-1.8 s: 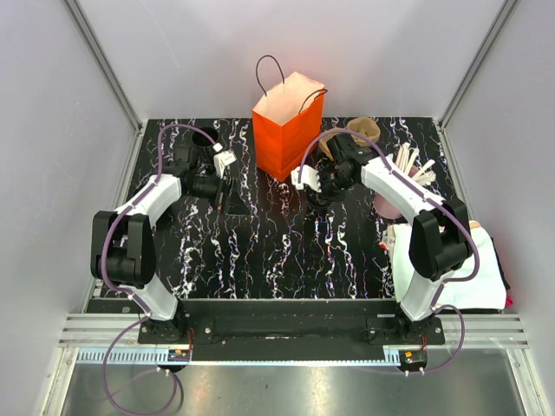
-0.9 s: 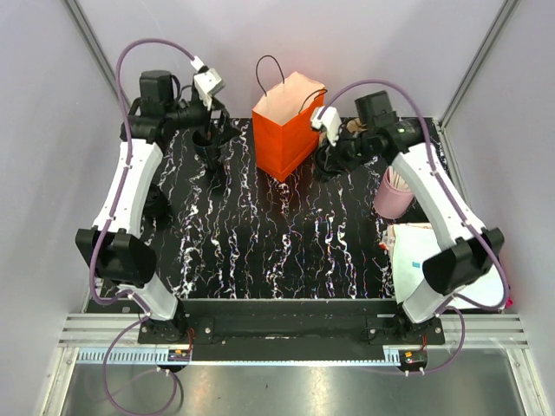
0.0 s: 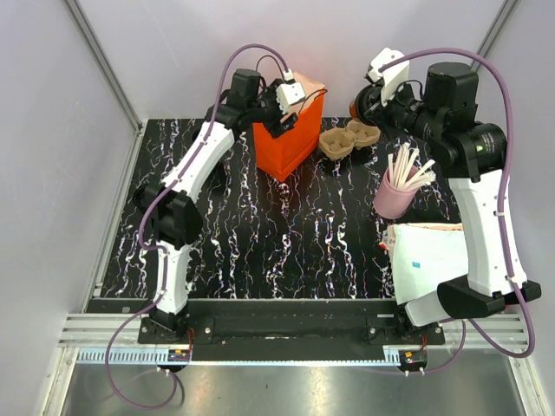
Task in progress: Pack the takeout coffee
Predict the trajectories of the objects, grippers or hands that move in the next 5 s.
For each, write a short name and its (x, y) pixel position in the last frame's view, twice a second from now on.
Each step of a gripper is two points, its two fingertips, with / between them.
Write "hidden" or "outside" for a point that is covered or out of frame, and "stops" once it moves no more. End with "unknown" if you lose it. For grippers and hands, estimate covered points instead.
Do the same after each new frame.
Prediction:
orange paper bag: (288, 128) (287, 131) (285, 152) (282, 179) (283, 186) stops
black lidded coffee cup: (365, 106) (365, 104) (358, 96) (343, 93) (312, 135) (303, 153) (296, 164) (292, 171) (292, 173) stops
robot's left gripper: (285, 106)/(294, 126) (291, 124)/(292, 125) (287, 139)/(287, 139) (279, 178)/(279, 178) (281, 195)/(283, 200) (273, 173)/(287, 200) (249, 152)/(269, 182) (229, 145)/(253, 171) (228, 146)/(253, 171) (228, 145)/(252, 170) (234, 144)/(258, 167)
robot's right gripper: (368, 112)/(368, 112) (367, 111)/(367, 111) (362, 100)/(362, 100) (347, 90)/(347, 90) (312, 137)/(312, 137) (298, 151)/(298, 151) (290, 160)/(290, 160) (286, 167)/(286, 167) (287, 170)/(287, 170) (286, 172)/(286, 172) (286, 175)/(286, 175)

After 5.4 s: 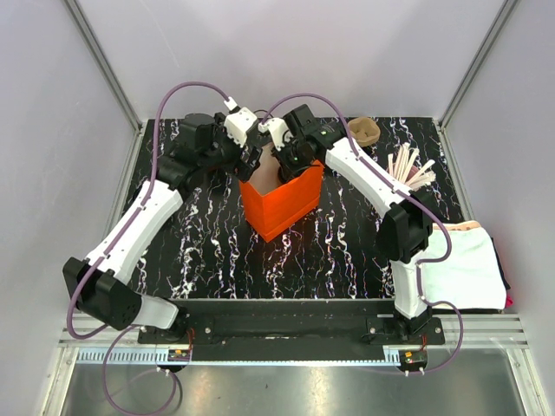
robot's left gripper: (235, 142)/(259, 163) (234, 142)/(259, 161) (234, 140)/(259, 159) (234, 140)/(259, 159) (234, 139)/(259, 158) (234, 139)/(259, 158) (234, 139)/(259, 158) (234, 139)/(259, 158) (233, 139)/(259, 158) (226, 120)/(254, 139) (173, 109)/(211, 124)
robot's right gripper: (286, 177)/(286, 177) (284, 176)/(284, 176) (285, 178)/(285, 178) (286, 180)/(286, 180) (286, 180)/(286, 180) (286, 180)/(286, 180) (282, 185)/(289, 176) (280, 180)/(293, 164) (282, 166)/(299, 143) (300, 141)/(323, 114) (351, 118)/(389, 93)

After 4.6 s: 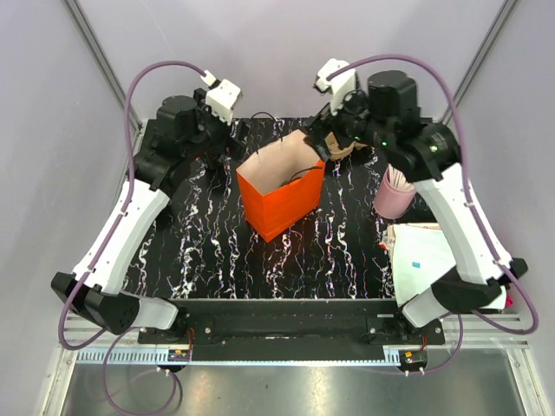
white wrapped straw: (392, 175) (392, 175) (392, 175) (392, 175) hidden hidden hidden (398, 158) (362, 122) (299, 143) (264, 165)
robot's left gripper: (222, 117)/(251, 136) (166, 109)/(205, 123) (171, 136)/(205, 149) (170, 144)/(204, 159) (172, 147)/(205, 161) (174, 147)/(207, 162) (175, 147)/(207, 162) (174, 148)/(207, 163) (170, 148)/(202, 165) (170, 153)/(200, 168) (166, 155)/(197, 168)
robot's right gripper: (306, 137)/(331, 110) (358, 114)/(398, 91) (389, 131)/(424, 118) (380, 163)/(407, 152) (376, 172)/(395, 164) (382, 164)/(392, 160) (387, 163)/(387, 163) (400, 127)/(400, 127) (379, 86)/(379, 86) (280, 125)/(280, 125) (246, 151)/(246, 149)

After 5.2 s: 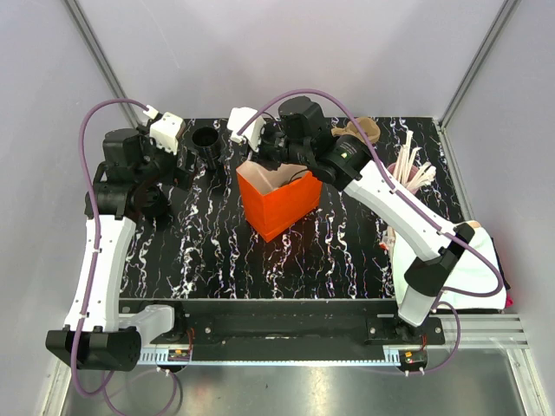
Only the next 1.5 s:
robot's left gripper: (165, 154)/(197, 168) (161, 151)/(194, 165) (167, 142)/(199, 159) (152, 127)/(187, 139)
robot's right gripper: (245, 155)/(248, 145) (257, 160)/(270, 127) (344, 116)/(375, 90) (416, 122)/(453, 114)

